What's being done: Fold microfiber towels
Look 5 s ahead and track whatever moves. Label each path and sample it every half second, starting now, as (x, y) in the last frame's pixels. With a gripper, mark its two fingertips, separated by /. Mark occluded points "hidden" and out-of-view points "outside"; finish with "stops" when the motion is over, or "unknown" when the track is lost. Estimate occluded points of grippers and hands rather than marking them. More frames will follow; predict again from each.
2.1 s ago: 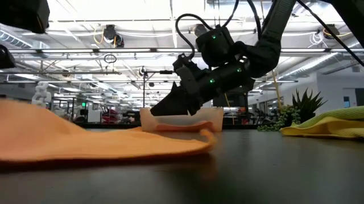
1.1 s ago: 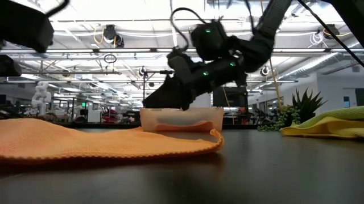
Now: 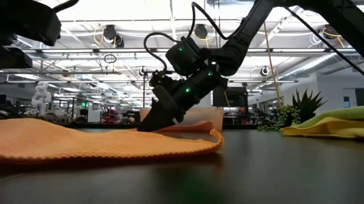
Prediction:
orange microfiber towel: (77, 142) (88, 142) (133, 125) (155, 118) (165, 118) (166, 118) (164, 119) (162, 120) (161, 125) (160, 130) (160, 133)
left gripper: outside outside (52, 57)/(56, 54) (84, 63)/(87, 60) (101, 72)/(105, 70) (89, 82)/(93, 79) (60, 90)/(64, 87) (36, 97)/(41, 91) (33, 94)/(41, 83) (29, 90)/(41, 75) (55, 86)/(67, 71)
right gripper: (137, 129)/(147, 132) (146, 127)/(151, 130) (200, 83)/(203, 85) (230, 84)/(233, 87) (236, 79)/(239, 82) (248, 79)/(251, 82) (268, 83)/(271, 86) (285, 86)/(288, 92) (289, 89)/(292, 101) (294, 92)/(297, 111) (291, 100)/(295, 120)

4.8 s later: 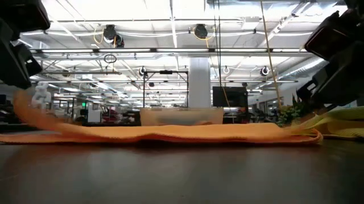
orange microfiber towel: (159, 133) (161, 133) (162, 134) (171, 127) (180, 121) (183, 116) (178, 114) (173, 111) (169, 110) stops
left gripper: (27, 88)/(41, 70) (97, 82)/(106, 71) (168, 75)/(171, 72) (197, 75)/(195, 76) (227, 75)/(218, 80) (242, 73)/(231, 79) (235, 69)/(229, 71) (229, 64)/(227, 62) (223, 60)/(221, 58) (220, 62)/(219, 59) (217, 58)/(216, 55)
right gripper: (297, 94)/(299, 117) (282, 110)/(290, 124) (267, 125)/(280, 131) (257, 105)/(266, 110) (247, 86)/(253, 90) (240, 75)/(244, 80) (239, 80)/(243, 84) (237, 84)/(241, 89) (240, 92)/(242, 105) (247, 91)/(245, 104) (235, 94)/(234, 107)

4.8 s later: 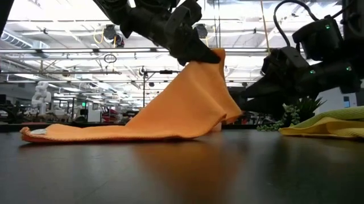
orange microfiber towel: (168, 110) (164, 107) (160, 105) (161, 105) (162, 100) (164, 85) (167, 71) (170, 68) (175, 83) (180, 94) (183, 86)
left gripper: (220, 61)/(219, 58) (212, 53)/(211, 50) (204, 45)/(203, 42) (199, 50)/(198, 46) (196, 54)/(195, 51) outside outside outside outside (181, 43)/(180, 41) (176, 28)/(175, 25)
right gripper: (239, 94)/(238, 107) (229, 93)/(228, 107) (218, 92)/(218, 107) (218, 87)/(219, 95) (219, 83)/(221, 86) outside outside outside outside (222, 39)/(224, 42) (224, 8)/(227, 11)

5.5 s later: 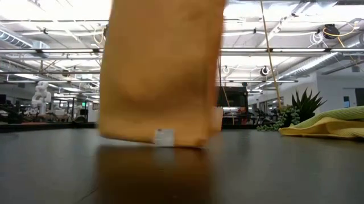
orange microfiber towel: (161, 60) (191, 39) (162, 54) (155, 97) (163, 103) (168, 109) (163, 113) (152, 117) (143, 118) (132, 126) (130, 127)
left gripper: outside outside outside (174, 23)/(173, 20) (173, 43)/(172, 40) (168, 62)/(166, 60) (147, 83)/(145, 80) (125, 94)/(125, 91) (110, 94)/(112, 91) (91, 96)/(107, 94) (104, 70)/(120, 62)
right gripper: outside outside outside (213, 24)/(216, 28) (216, 36)/(219, 39) (214, 47)/(217, 51) (193, 58)/(196, 62) (176, 74)/(178, 78) (171, 74)/(173, 80) (180, 64)/(174, 80) (173, 76)/(175, 87)

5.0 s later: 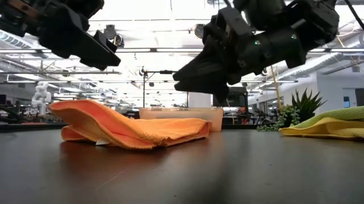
orange microfiber towel: (130, 127) (130, 127) (130, 127) (130, 127) (130, 127) (138, 127) (152, 126) (167, 123) (175, 123) stops
left gripper: (104, 70)/(120, 62) (135, 95)/(139, 92) (154, 110)/(156, 108) (175, 121)/(170, 119) (168, 125)/(173, 118) (171, 129)/(174, 121) (182, 123)/(182, 116) (195, 112)/(194, 106) (201, 107)/(200, 101) (196, 105)/(199, 100) (179, 103)/(186, 98)
right gripper: (173, 76)/(175, 87) (184, 104)/(189, 113) (189, 113)/(196, 121) (194, 119)/(204, 126) (193, 119)/(203, 126) (191, 118)/(201, 125) (192, 110)/(202, 117) (195, 98)/(203, 105) (200, 99)/(207, 102) (202, 107)/(209, 107) (201, 105)/(207, 105)

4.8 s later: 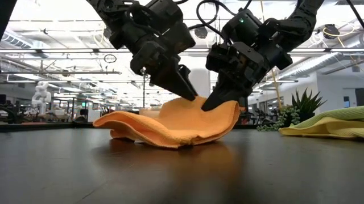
orange microfiber towel: (173, 124) (177, 120) (180, 116) (183, 114) (185, 115) (185, 112) (172, 89) (167, 80) (174, 91) (181, 102) (185, 108)
left gripper: (192, 101)/(198, 96) (160, 105)/(167, 100) (150, 116)/(145, 116) (148, 120)/(134, 126) (142, 114)/(130, 126) (143, 109)/(129, 120) (142, 80)/(138, 82) (145, 68)/(147, 64) (155, 82)/(157, 79) (165, 96)/(166, 93) (168, 106)/(171, 103)
right gripper: (202, 109)/(209, 109) (200, 99)/(205, 99) (197, 85)/(202, 85) (195, 79)/(200, 80) (196, 83)/(201, 84) (196, 83)/(201, 84) (191, 71)/(195, 73) (191, 70)/(195, 71) (198, 82)/(203, 84) (206, 95)/(211, 97) (212, 100)/(217, 105)

